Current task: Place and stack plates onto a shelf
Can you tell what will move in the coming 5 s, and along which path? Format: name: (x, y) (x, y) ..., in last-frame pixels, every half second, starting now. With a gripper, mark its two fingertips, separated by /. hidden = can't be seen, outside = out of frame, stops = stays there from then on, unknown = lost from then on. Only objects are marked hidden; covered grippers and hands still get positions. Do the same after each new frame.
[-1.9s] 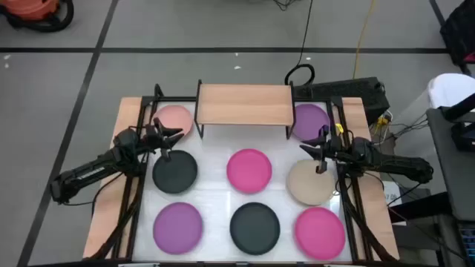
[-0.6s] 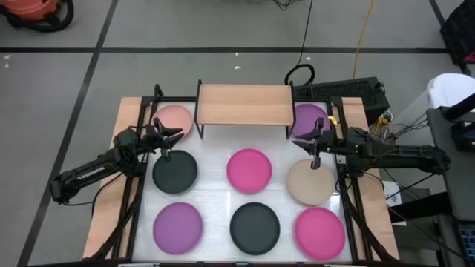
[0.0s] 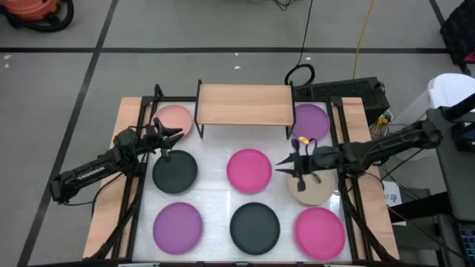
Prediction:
hot pink plate: (249, 171) (249, 171) (249, 170) (249, 170) (259, 164) (262, 162) (263, 143) (265, 119) (266, 100) stops
robot's left gripper: (183, 130)/(185, 135) (182, 129)/(184, 133) (181, 128)/(183, 132) (181, 128)/(183, 132) (181, 128)/(183, 132) (181, 128)/(183, 132) (181, 127)/(182, 132) (180, 126)/(181, 130) (177, 124)/(178, 128) stops
robot's right gripper: (275, 170)/(274, 166) (265, 184)/(264, 180) (265, 192)/(263, 184) (264, 186)/(263, 183) (265, 184)/(265, 183) (265, 184)/(265, 181) (259, 182)/(259, 182) (261, 154)/(261, 154) (266, 124)/(266, 124) stops

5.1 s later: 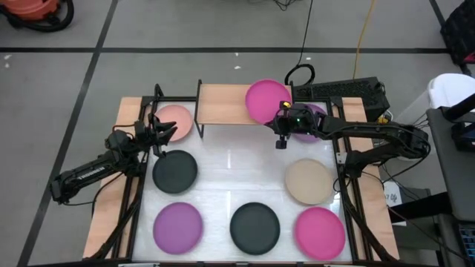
robot's left gripper: (177, 123)/(178, 128) (177, 123)/(178, 128) (178, 124)/(179, 128) (179, 125)/(180, 130) (182, 131)/(182, 135) (185, 129)/(186, 133) (197, 133)/(198, 138) (201, 136)/(202, 141) (202, 135)/(203, 140) (201, 134)/(202, 139) (182, 130)/(185, 133)
robot's right gripper: (265, 124)/(265, 124) (264, 124)/(264, 124) (263, 125)/(264, 119) (264, 130)/(265, 123) (270, 147)/(270, 140) (270, 152)/(270, 145) (279, 150)/(279, 143) (289, 152)/(289, 146) (294, 150)/(295, 143) stops

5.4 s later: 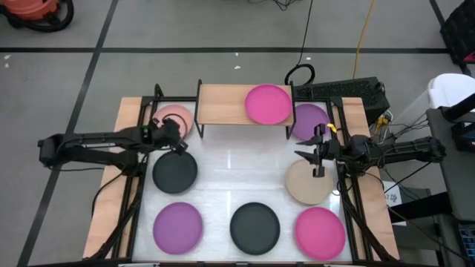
peach plate: (172, 122) (172, 122) (172, 122) (172, 119) (160, 102) (206, 75) (260, 84) (265, 93) (268, 100) stops
robot's left gripper: (177, 131)/(181, 134) (180, 136)/(183, 138) (180, 137)/(183, 140) (182, 133)/(183, 133) (175, 113)/(175, 113) (215, 97)/(215, 97) (259, 107)/(259, 107) (264, 114)/(264, 115) (262, 113)/(263, 119) (256, 105)/(257, 113) (229, 123)/(231, 131)

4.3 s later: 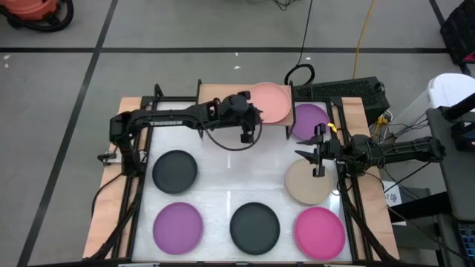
robot's left gripper: (261, 111)/(262, 118) (240, 113)/(242, 121) (220, 131)/(222, 139) stops
robot's right gripper: (295, 150)/(295, 143) (294, 151)/(294, 144) (294, 151)/(294, 145) (291, 150)/(291, 144) (287, 148)/(288, 141) (289, 146)/(290, 141) (294, 147)/(296, 142) (301, 143)/(304, 139) (301, 143)/(304, 138) (303, 143)/(306, 139) (304, 139)/(304, 139)

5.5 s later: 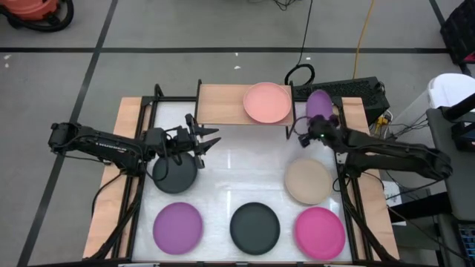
purple plate: (319, 111) (289, 98) (267, 95) (267, 102) stops
robot's left gripper: (219, 130)/(221, 138) (219, 130)/(221, 138) (219, 130)/(221, 138) (219, 130)/(221, 138) (221, 134)/(223, 141) (215, 143)/(218, 149) (198, 153)/(201, 158) (195, 158)/(199, 163) (192, 156)/(197, 159) (187, 149)/(190, 155) (181, 146)/(182, 151)
robot's right gripper: (308, 123)/(308, 123) (290, 103)/(290, 103) (265, 119)/(265, 119) (266, 122)/(267, 118) (274, 133)/(275, 127) (278, 156)/(279, 150) (290, 155)/(291, 149) (295, 152)/(296, 146) (300, 149)/(302, 143) stops

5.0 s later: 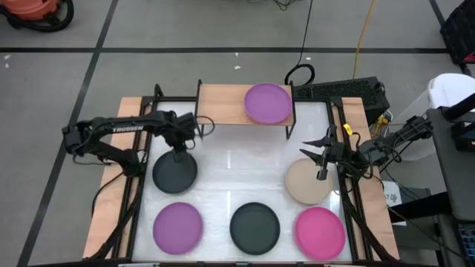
dark green plate: (174, 171) (174, 171) (175, 172) (175, 174) (174, 175) (174, 176) (178, 178) (195, 172) (224, 148) (255, 114) (266, 97)
robot's left gripper: (181, 146)/(182, 151) (179, 146)/(181, 151) (182, 147)/(183, 152) (182, 148)/(183, 153) (181, 151)/(182, 156) (182, 153)/(183, 159) (182, 158)/(183, 160) (191, 149)/(191, 149) (219, 128)/(219, 128) (246, 90)/(246, 90) (253, 77)/(253, 77)

